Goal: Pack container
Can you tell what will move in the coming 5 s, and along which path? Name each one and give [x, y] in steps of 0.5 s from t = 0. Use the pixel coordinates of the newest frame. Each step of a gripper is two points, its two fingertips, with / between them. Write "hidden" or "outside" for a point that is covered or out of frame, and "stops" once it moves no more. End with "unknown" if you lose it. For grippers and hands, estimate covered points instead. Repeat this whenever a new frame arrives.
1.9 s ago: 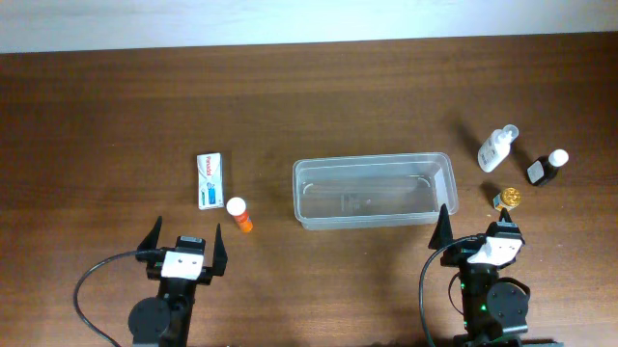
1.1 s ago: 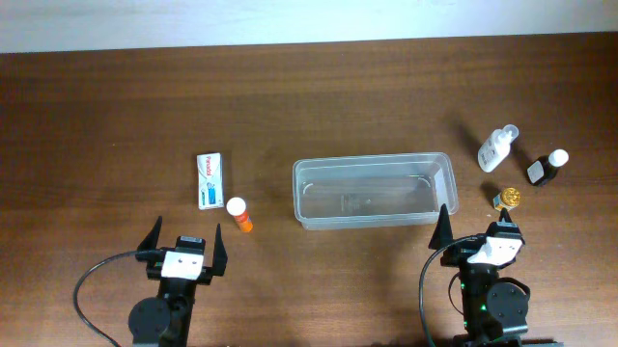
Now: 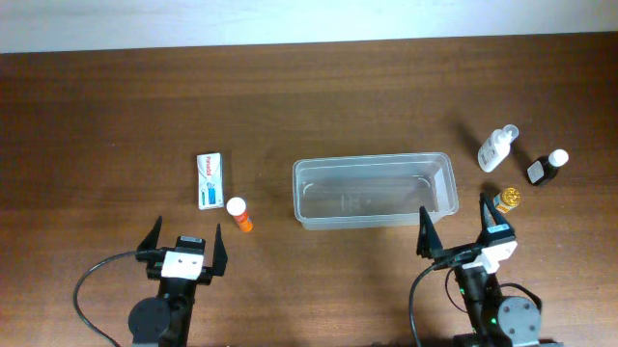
white squeeze bottle: [497, 148] [497, 148] [497, 148] [497, 148] [497, 148] [497, 148] [497, 148] [497, 148] [498, 136] [499, 123] [445, 173]
robot's right gripper: [425, 207]/[476, 195] [486, 172]/[555, 172] [520, 119]/[582, 127] [487, 135]/[535, 130] [477, 143]/[517, 137] [487, 137]/[518, 133] [481, 138]/[505, 136] [487, 143]/[498, 142] [493, 133]/[502, 132] [493, 109]/[504, 110] [435, 158]/[447, 157]

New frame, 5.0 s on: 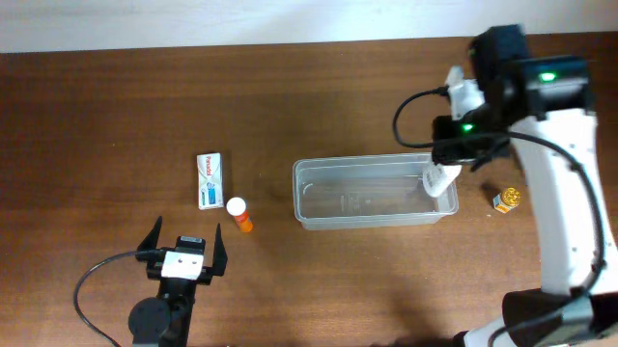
white squeeze bottle: [445, 173] [440, 175] [434, 183] [432, 192] stops
dark bottle with white cap: hidden [547, 168] [547, 168] [547, 168] hidden [547, 168] [547, 168] [547, 168] [545, 152] [543, 125] [541, 98]
robot's right gripper: [435, 158]/[447, 157] [432, 163]/[442, 164] [424, 173]/[435, 173] [417, 176]/[436, 175] [430, 127]/[462, 125] [548, 143]/[601, 150] [539, 153]/[583, 154] [527, 169]/[562, 170] [536, 169]/[549, 169] [545, 154]/[555, 156] [527, 97]/[538, 98]

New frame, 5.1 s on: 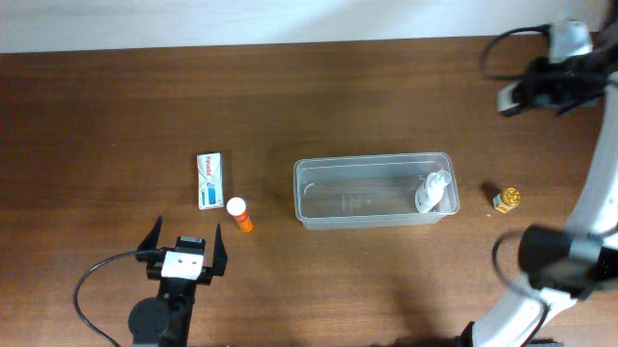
dark bottle with white cap: [519, 95] [421, 158] [398, 176] [399, 187] [405, 185] stops
robot's right gripper: [504, 98]/[515, 99] [402, 162]/[415, 159] [388, 178]/[400, 178] [393, 185]/[406, 184] [399, 181]/[412, 180] [404, 139]/[433, 136] [523, 141]/[569, 162] [497, 174]/[527, 204] [494, 180]/[521, 210] [491, 185]/[513, 210] [490, 189]/[509, 210]

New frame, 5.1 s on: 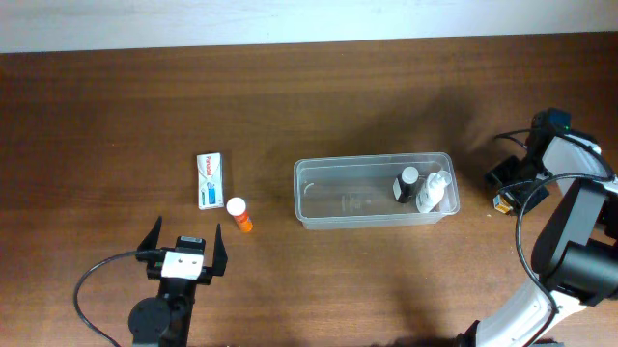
small jar with gold lid: [506, 200] [503, 200] [504, 200] [504, 200] [504, 200] [505, 201] [514, 186] [512, 155] [457, 163] [402, 170] [379, 175]
robot's right gripper: [489, 190]/[508, 211] [491, 199]/[504, 212] [507, 177]/[522, 191] [495, 196]/[510, 209] [492, 196]/[507, 209] [494, 200]/[503, 208] [506, 186]/[516, 194] [471, 142]/[485, 147] [385, 163]/[399, 162] [379, 173]/[392, 172] [368, 176]/[380, 176]

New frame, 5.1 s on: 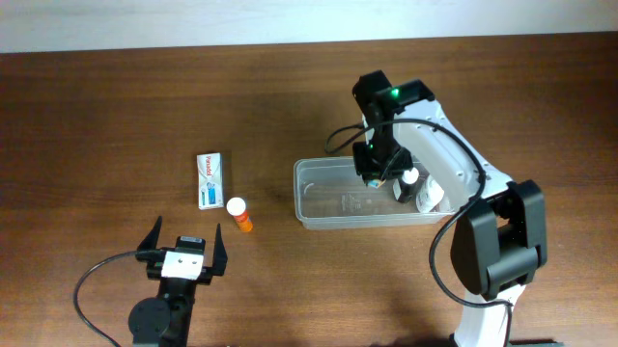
robot's left gripper: [162, 218]/[215, 225] [162, 218]/[215, 225] [162, 218]/[215, 225] [162, 218]/[215, 225] [162, 218]/[215, 225] [162, 218]/[215, 225] [162, 218]/[215, 225] [162, 210]/[217, 218] [140, 151]/[201, 169] [159, 144]/[210, 149] [178, 170]/[223, 167]
robot's right gripper: [367, 181]/[379, 181] [364, 188]/[377, 187] [367, 189]/[382, 187] [369, 189]/[385, 187] [384, 140]/[407, 139] [484, 99]/[536, 118] [531, 139]/[575, 168] [533, 144]/[577, 174] stops

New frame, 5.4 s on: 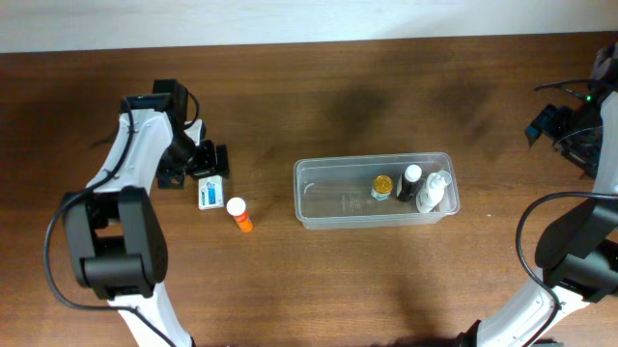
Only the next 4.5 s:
white Panadol box: [210, 181] [210, 181] [210, 181] [210, 181] [205, 159] [238, 136] [312, 153] [352, 192] [347, 208] [347, 208]
robot's left gripper: [185, 187]/[227, 178] [182, 186]/[224, 177] [194, 189]/[235, 183] [202, 189]/[226, 185] [200, 174]/[219, 171] [219, 118]/[239, 121] [316, 151]/[328, 166] [351, 178]/[355, 197] [351, 170]/[355, 195] [292, 131]/[325, 167]

